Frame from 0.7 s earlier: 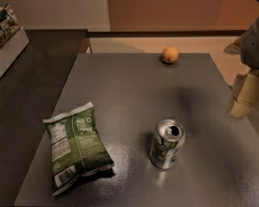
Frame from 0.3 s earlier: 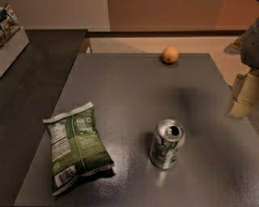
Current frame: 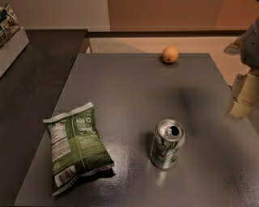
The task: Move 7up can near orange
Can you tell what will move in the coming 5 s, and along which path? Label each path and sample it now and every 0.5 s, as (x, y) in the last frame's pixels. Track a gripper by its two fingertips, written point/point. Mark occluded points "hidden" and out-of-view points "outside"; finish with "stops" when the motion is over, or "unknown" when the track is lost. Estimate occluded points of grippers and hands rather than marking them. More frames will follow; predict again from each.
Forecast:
7up can: (167, 144) (167, 144) (167, 144) (167, 144) (167, 144) (167, 144) (167, 144) (168, 140) (170, 136) (171, 124) (174, 97)
robot gripper: (225, 51)/(230, 118) (220, 56)/(228, 127) (204, 70)/(218, 146) (186, 85)/(205, 166) (173, 94)/(194, 175) (167, 100)/(188, 182) (163, 105)/(184, 186) (163, 107)/(176, 170) (163, 110)/(169, 154) (165, 102)/(164, 133) (171, 76)/(164, 102)

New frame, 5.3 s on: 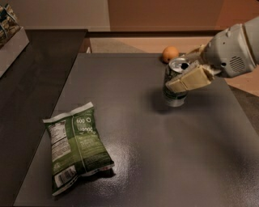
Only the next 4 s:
7up can: (176, 82) (182, 68) (186, 59) (186, 55) (183, 55) (183, 56) (184, 57) (184, 58) (184, 59)
robot gripper: (176, 60)/(166, 85) (181, 49)/(171, 68) (187, 43)/(176, 58) (188, 41)/(177, 53) (185, 41)/(175, 52) (185, 43)/(174, 53) (186, 43)/(176, 53) (184, 43)/(172, 56) (182, 44)/(169, 59)

